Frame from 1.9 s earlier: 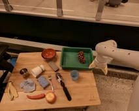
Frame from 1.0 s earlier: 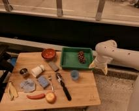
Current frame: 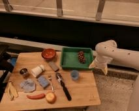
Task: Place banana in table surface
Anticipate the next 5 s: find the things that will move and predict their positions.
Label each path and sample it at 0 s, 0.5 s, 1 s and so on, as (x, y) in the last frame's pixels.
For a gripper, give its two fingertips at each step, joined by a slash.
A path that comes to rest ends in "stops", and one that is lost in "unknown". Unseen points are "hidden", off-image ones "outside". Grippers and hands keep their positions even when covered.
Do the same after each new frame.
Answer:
robot's right gripper: (91, 68)/(106, 73) (89, 67)/(104, 72) (74, 66)/(89, 69) (72, 67)/(88, 69) (69, 67)/(85, 68) (50, 69)/(66, 66) (46, 70)/(62, 66) (50, 74)/(66, 70) (40, 76)/(55, 70) (32, 77)/(48, 70) (26, 79)/(42, 70)

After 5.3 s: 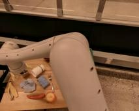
robot's right gripper: (17, 80)/(32, 69) (3, 85)/(18, 71) (2, 86)/(16, 71) outside/(9, 75) outside/(6, 76) outside/(8, 79) outside/(12, 80) (1, 95)/(14, 82) (3, 96)/(14, 85) (7, 92)/(10, 89) (6, 88)/(7, 87)

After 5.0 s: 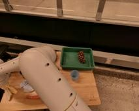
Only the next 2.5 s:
yellow banana peel: (10, 91) (10, 87) (11, 84) (12, 84) (12, 88) (13, 91)
robot's right gripper: (6, 88)/(7, 87) (6, 85)/(7, 84) (8, 80)/(8, 79) (8, 81)/(9, 79) (6, 88)/(15, 80) (3, 93)/(18, 81)

